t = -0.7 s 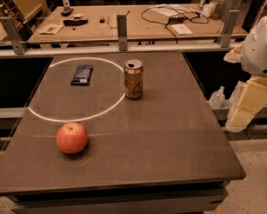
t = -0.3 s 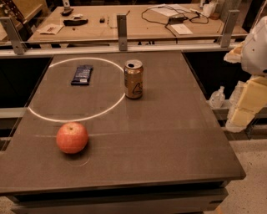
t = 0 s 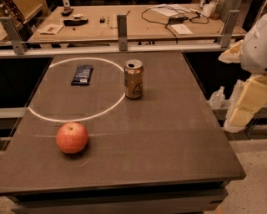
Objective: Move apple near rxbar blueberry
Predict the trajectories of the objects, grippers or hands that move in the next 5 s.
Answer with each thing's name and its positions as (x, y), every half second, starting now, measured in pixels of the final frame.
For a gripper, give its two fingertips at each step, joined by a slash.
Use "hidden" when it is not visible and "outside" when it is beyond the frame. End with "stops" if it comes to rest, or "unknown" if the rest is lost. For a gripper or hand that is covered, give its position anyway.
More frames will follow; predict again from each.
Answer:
robot gripper: (230, 130)/(219, 59) (218, 132)/(202, 60) (198, 136)/(183, 64) (175, 141)/(164, 68) (153, 149)/(147, 71) (133, 153)/(131, 75) (114, 158)/(115, 79) (96, 160)/(100, 82) (83, 158)/(86, 86) (76, 156)/(78, 90) (77, 160)/(78, 96)

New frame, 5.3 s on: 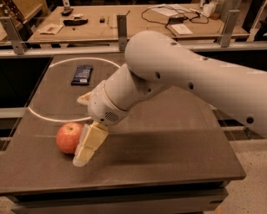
red apple: (72, 138) (72, 138) (72, 138) (72, 138) (73, 138) (73, 137) (82, 134) (90, 131) (91, 130) (99, 125) (98, 119)
robot gripper: (77, 164)/(78, 101) (73, 169)/(74, 105) (69, 167)/(71, 111) (66, 160)/(66, 117) (62, 153)/(62, 122) (62, 153)/(63, 122) (69, 150)/(74, 118) (75, 147)/(83, 115) (75, 145)/(85, 113) (82, 137)/(95, 108) (81, 130)/(96, 102)

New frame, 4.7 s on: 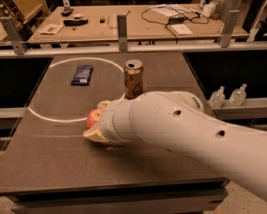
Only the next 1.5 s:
red apple: (101, 123) (96, 116) (91, 110) (87, 106)
robot gripper: (84, 135)/(98, 106) (79, 128)/(94, 100) (74, 121)/(90, 94) (70, 117)/(87, 90)

